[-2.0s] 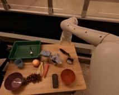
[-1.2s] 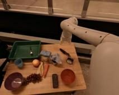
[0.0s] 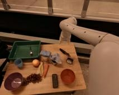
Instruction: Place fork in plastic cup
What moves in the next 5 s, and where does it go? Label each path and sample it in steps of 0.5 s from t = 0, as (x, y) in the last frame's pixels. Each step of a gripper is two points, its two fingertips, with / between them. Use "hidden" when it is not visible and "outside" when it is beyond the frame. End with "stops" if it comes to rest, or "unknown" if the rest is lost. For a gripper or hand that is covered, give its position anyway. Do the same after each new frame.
robot's right gripper: (61, 43)/(70, 43) (55, 42)/(64, 41) (45, 39)/(54, 38) (45, 39)/(54, 38) (43, 39)/(52, 38) (34, 39)/(43, 37) (28, 43)/(36, 39) (27, 43)/(35, 40) (25, 44)/(33, 41) (24, 46)/(33, 43) (27, 47)/(35, 44)

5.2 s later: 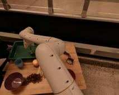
metal fork: (31, 51) (31, 51) (31, 51) (31, 51) (31, 51) (30, 50) (29, 49) (28, 46) (28, 43) (30, 44) (29, 47)
robot's right gripper: (27, 47)/(35, 44) (27, 47)/(35, 44) (27, 49)/(35, 47) (27, 51)/(35, 48) (29, 51)/(33, 50) (31, 51)/(31, 51) (30, 48)/(31, 48) (29, 45)/(30, 45) (30, 43)/(31, 43) (31, 43)/(32, 42) (30, 45)/(31, 45)

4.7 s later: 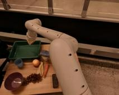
metal fork: (30, 44) (28, 48) (27, 49) (26, 50) (22, 54) (18, 57) (17, 59) (18, 59) (18, 59) (18, 59) (17, 60)
robot's right gripper: (32, 43)/(32, 43) (29, 48)/(30, 47) (29, 48)/(29, 48) (28, 49)/(28, 48) (24, 52)/(25, 51) (19, 56)/(20, 56) (18, 58)/(19, 57) (20, 57)/(20, 57) (21, 58)/(22, 57) (20, 58)/(20, 57) (18, 59)/(19, 59)

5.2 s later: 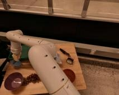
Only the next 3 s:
metal fork: (17, 61) (19, 61) (20, 61) (19, 60) (18, 61) stops
robot's right gripper: (18, 60)/(19, 59) (20, 60)/(21, 60) (21, 60)/(22, 59) (20, 59)/(20, 59) (19, 60)/(19, 59) (17, 62)/(20, 59) (15, 63)/(22, 57)

